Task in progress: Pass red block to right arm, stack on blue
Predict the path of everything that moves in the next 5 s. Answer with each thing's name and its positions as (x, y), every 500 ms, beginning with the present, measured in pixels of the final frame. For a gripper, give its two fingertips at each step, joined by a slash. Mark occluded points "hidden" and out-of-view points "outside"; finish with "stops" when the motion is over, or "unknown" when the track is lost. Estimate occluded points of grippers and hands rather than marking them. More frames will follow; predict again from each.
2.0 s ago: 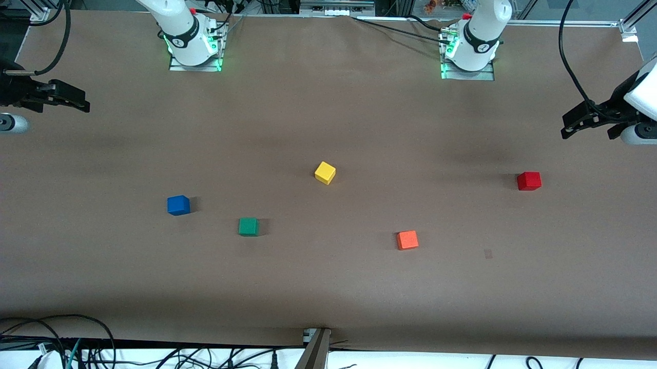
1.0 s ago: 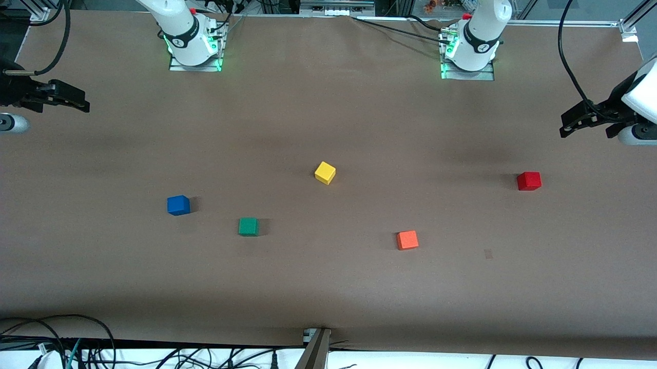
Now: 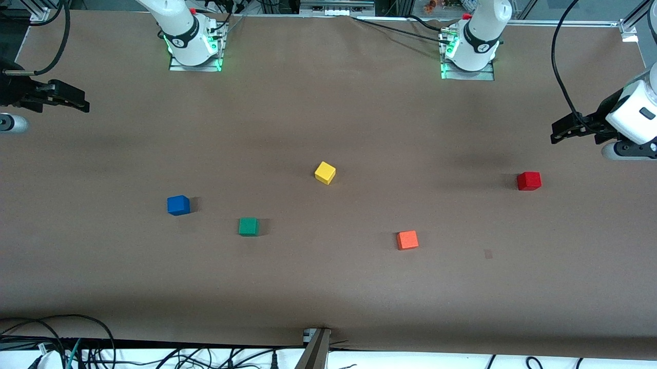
robot's left gripper: (553, 139)/(594, 139) (559, 140)/(598, 140) (549, 148)/(583, 148) (535, 164)/(565, 165) (526, 170)/(555, 172) (519, 177)/(547, 179) (517, 182)/(544, 183) (518, 182)/(538, 184) (519, 182)/(535, 184) (526, 186)/(542, 188) (517, 193)/(534, 196)
robot's right gripper: (44, 109)/(86, 108) (44, 109)/(86, 108) (44, 109)/(86, 108) (44, 109)/(86, 108) (43, 109)/(86, 108) (43, 109)/(86, 108) (43, 109)/(86, 108) (45, 110)/(87, 110) (48, 112)/(90, 112) (55, 118)/(96, 117) (67, 121)/(106, 119)

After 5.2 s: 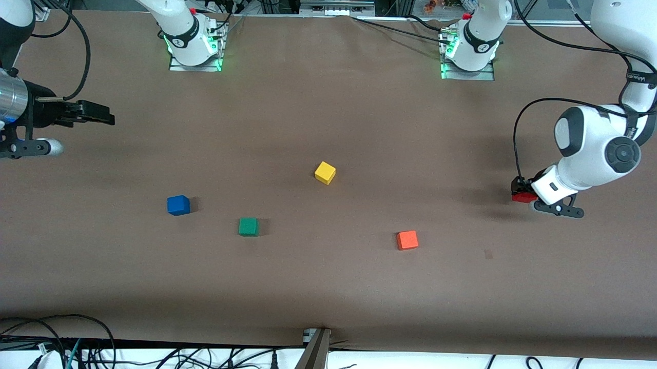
red block: (525, 193) (510, 193) (477, 194) (438, 196) (401, 201) (364, 205) (330, 200) (313, 192) (303, 186) (298, 183) (295, 185)
robot's left gripper: (514, 192)/(530, 195) (503, 191)/(517, 196) (467, 192)/(478, 200) (428, 185)/(434, 200) (396, 194)/(398, 214) (362, 203)/(366, 223) (322, 191)/(326, 212) (309, 185)/(312, 205) (295, 176)/(298, 196) (293, 175)/(296, 195) (295, 171)/(300, 200)
robot's right gripper: (75, 123)/(113, 121) (110, 132)/(141, 126) (150, 146)/(170, 139) (191, 161)/(199, 157) (236, 173)/(237, 174) (267, 173)/(265, 175) (290, 177)/(288, 176) (296, 180)/(291, 178) (305, 182)/(301, 180) stops

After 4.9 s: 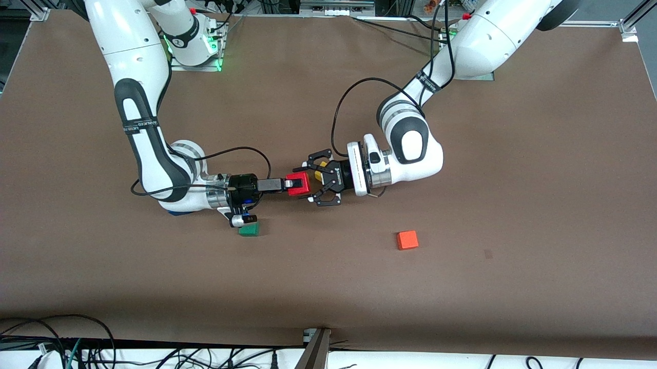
red block: (298, 183) (286, 190) (247, 196) (209, 201) (176, 202) (161, 196) (164, 197) (169, 198) stops
robot's left gripper: (293, 173)/(298, 197) (300, 172)/(307, 206) (317, 171)/(323, 208) (352, 165)/(352, 201) (378, 146)/(375, 180) (413, 131)/(417, 162) (466, 137)/(488, 160) (518, 147)/(551, 161) (549, 139)/(590, 142) (557, 136)/(600, 138) (559, 127)/(602, 128)
robot's right gripper: (308, 183)/(305, 181) (295, 191)/(293, 189) (251, 198)/(255, 193) (209, 204)/(220, 198) (169, 203)/(184, 196) (152, 199)/(169, 193) (157, 200)/(173, 196) (163, 201)/(180, 197) stops

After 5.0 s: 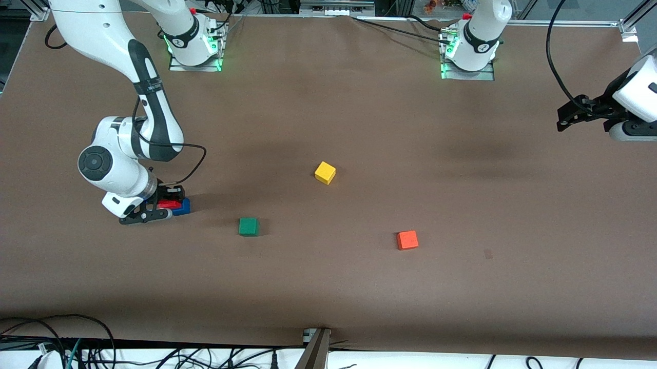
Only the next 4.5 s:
robot's left gripper: (559, 127)/(602, 128) (559, 126)/(602, 127) (559, 126)/(602, 127) (559, 126)/(602, 127) (559, 126)/(602, 127) (559, 126)/(602, 127) (555, 126)/(599, 127) (550, 125)/(593, 126) (546, 124)/(589, 126) (539, 123)/(582, 126)
robot's right gripper: (163, 203)/(179, 201) (164, 203)/(180, 201) (164, 204)/(181, 201) (152, 208)/(182, 203) (132, 192)/(164, 187) (102, 166)/(137, 161) (76, 142)/(115, 139) (51, 107)/(94, 104) (50, 97)/(92, 94) (51, 99)/(93, 96)

